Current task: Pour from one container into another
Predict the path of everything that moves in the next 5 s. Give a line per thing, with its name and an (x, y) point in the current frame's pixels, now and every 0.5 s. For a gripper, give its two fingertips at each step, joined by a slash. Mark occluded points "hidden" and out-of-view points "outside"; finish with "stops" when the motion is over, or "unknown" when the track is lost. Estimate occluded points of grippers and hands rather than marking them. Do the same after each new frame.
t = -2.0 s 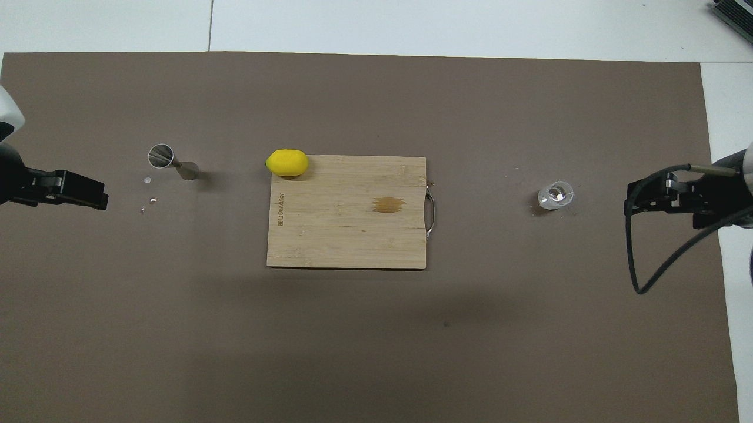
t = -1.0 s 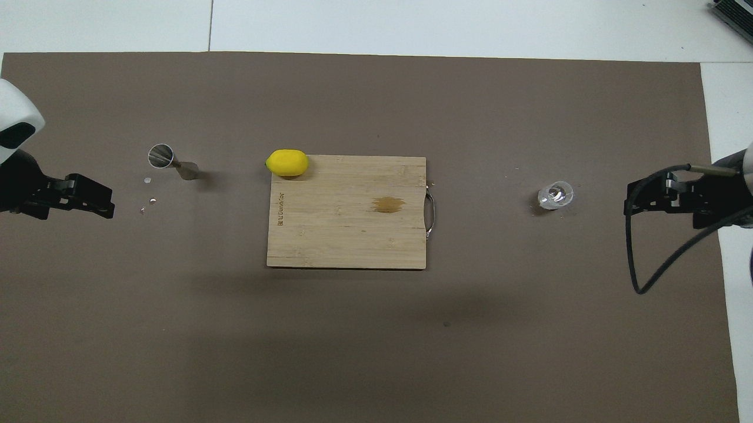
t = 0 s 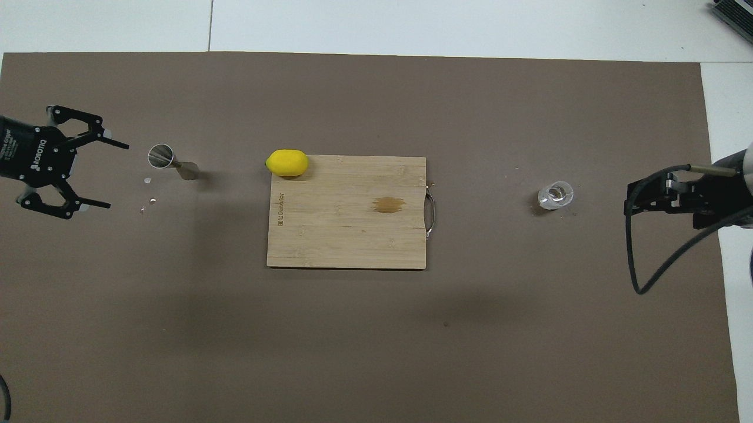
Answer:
metal jigger: (172, 162) (172, 162) (172, 162) (172, 162) (172, 162) (172, 162) (172, 162) (172, 162) (172, 159) (174, 140) (215, 129)
robot's left gripper: (124, 148)/(107, 202) (107, 120)/(115, 170) (90, 107)/(107, 149) (91, 113)/(110, 150) (125, 137)/(137, 179) (142, 140)/(154, 182) (152, 136)/(166, 176) (160, 139)/(172, 175) (166, 146)/(173, 167) (166, 123)/(173, 147) (214, 112)/(220, 139)

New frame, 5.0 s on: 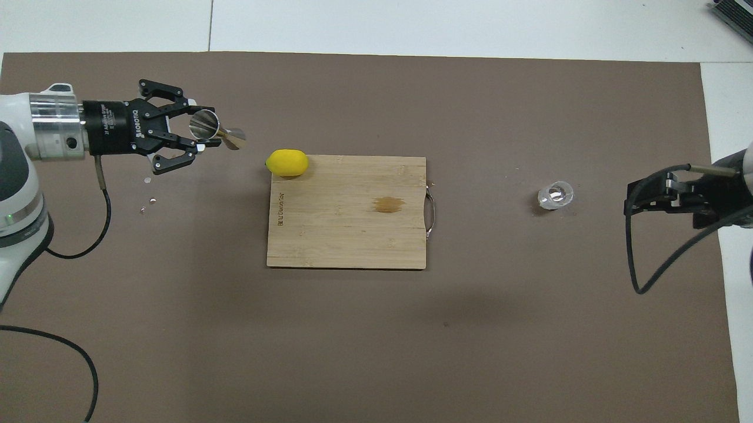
metal jigger: (215, 129) (312, 126) (372, 151) (392, 176) (392, 180) stops
robot's left gripper: (216, 112)/(221, 139) (313, 109)/(322, 135) (375, 139)/(388, 161) (391, 160)/(403, 181) (391, 164)/(402, 185) (383, 161)/(401, 199) (351, 156)/(356, 204) (238, 116)/(238, 169) (128, 85)/(121, 143) (105, 104)/(69, 148) (130, 174)/(73, 185)
robot's right gripper: (694, 220)/(629, 208) (694, 220)/(629, 208) (694, 220)/(629, 208) (694, 220)/(629, 208) (694, 220)/(629, 208) (694, 220)/(629, 208) (700, 220)/(635, 207) (698, 214)/(636, 191) (669, 192)/(631, 154) (621, 181)/(606, 134) (598, 191)/(593, 149)

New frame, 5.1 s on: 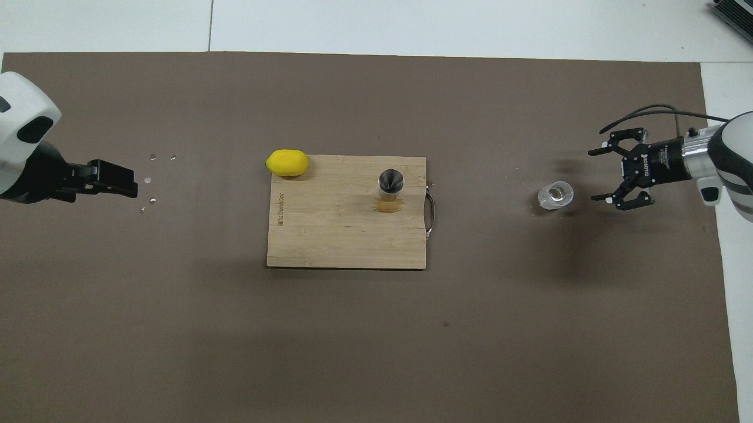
small clear glass: (555, 195) (555, 195) (555, 195) (555, 195) (524, 177) (485, 165) (443, 161) (417, 160) (416, 167) (408, 179) (414, 176)
robot's left gripper: (131, 190)/(73, 195) (101, 206)/(38, 206) (103, 214)/(39, 212) stops
robot's right gripper: (593, 196)/(589, 156) (564, 213)/(561, 174) (555, 217)/(554, 179) (550, 207)/(550, 187) (529, 190)/(530, 168) (472, 169)/(476, 147) (429, 170)/(432, 146) (421, 176)/(420, 152) (422, 179)/(418, 155) (422, 188)/(414, 164) (428, 179)/(419, 156)

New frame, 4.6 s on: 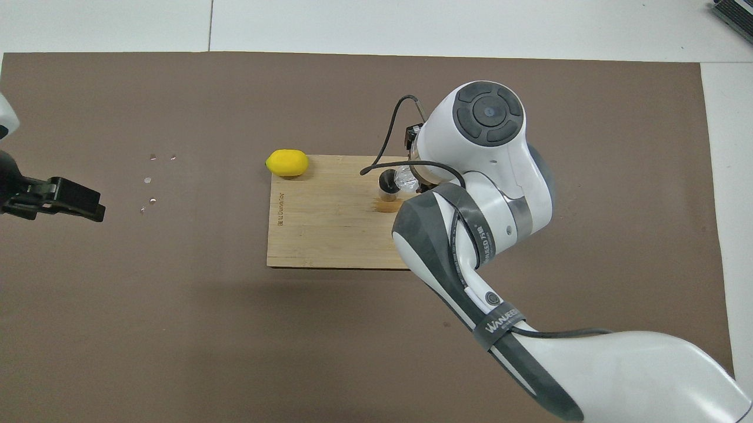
small clear glass: (407, 179) (415, 175) (411, 176) (406, 174) (417, 161) (453, 157) (499, 175) (546, 197) (573, 210) stops
robot's left gripper: (98, 214)/(34, 212) (98, 214)/(34, 212) (98, 214)/(34, 212) (98, 214)/(34, 212) (91, 196)/(25, 195) (98, 196)/(33, 194) stops
robot's right gripper: (422, 187)/(413, 163) (428, 177)/(419, 154) (423, 177)/(413, 154) (420, 177)/(411, 154) (427, 173)/(420, 149) (455, 171)/(451, 147) (519, 192)/(516, 170) (562, 217)/(559, 196) (579, 227)/(575, 189) (613, 226)/(594, 188) (597, 211)/(557, 190)

